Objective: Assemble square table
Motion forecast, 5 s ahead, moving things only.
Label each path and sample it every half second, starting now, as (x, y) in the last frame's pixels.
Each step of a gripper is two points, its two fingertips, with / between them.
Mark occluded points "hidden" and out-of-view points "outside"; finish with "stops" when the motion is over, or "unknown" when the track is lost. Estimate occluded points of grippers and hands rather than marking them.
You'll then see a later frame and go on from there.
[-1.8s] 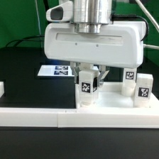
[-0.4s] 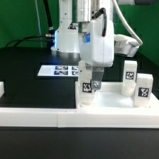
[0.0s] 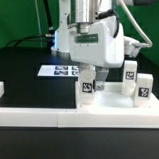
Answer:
gripper: (86, 83)/(97, 89) (83, 84)/(111, 87) (86, 85)/(98, 87) (87, 86)/(92, 89) (92, 86)/(87, 89) (82, 83)/(89, 85) (72, 84)/(94, 86) (74, 90)/(107, 88) (81, 87)/(112, 89) (84, 87)/(100, 89) (87, 87)/(98, 90)

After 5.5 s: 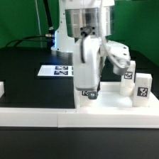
gripper: (94, 91)/(94, 96) (95, 84)/(103, 94) (89, 84)/(110, 91) (78, 86)/(107, 89) (86, 86)/(98, 89) (89, 87)/(97, 91) (95, 88)/(96, 92) (99, 89)/(93, 94) (100, 83)/(98, 92) (87, 84)/(104, 91) (78, 87)/(104, 90)

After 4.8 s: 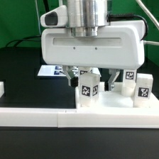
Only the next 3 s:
gripper: (77, 86)/(106, 90) (81, 87)/(95, 90) (83, 86)/(89, 90) (87, 85)/(84, 90) (88, 85)/(82, 89) (91, 83)/(79, 92) (98, 60)/(86, 66)

